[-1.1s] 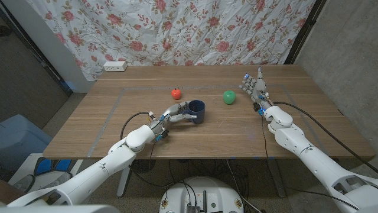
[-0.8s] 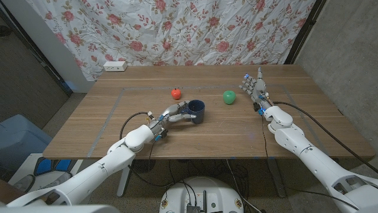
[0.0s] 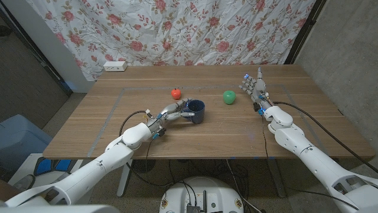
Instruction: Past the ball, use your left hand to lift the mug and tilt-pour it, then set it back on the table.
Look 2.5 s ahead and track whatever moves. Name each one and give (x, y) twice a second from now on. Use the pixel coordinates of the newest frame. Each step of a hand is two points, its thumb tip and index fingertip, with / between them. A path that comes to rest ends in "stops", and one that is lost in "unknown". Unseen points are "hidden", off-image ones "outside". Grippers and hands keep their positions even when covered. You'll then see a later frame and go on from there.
left robot hand: (194, 114)/(191, 99) (190, 109)/(188, 95) (184, 105)/(182, 91) (176, 99)/(174, 87) (171, 93)/(168, 84) (166, 88)/(163, 83)

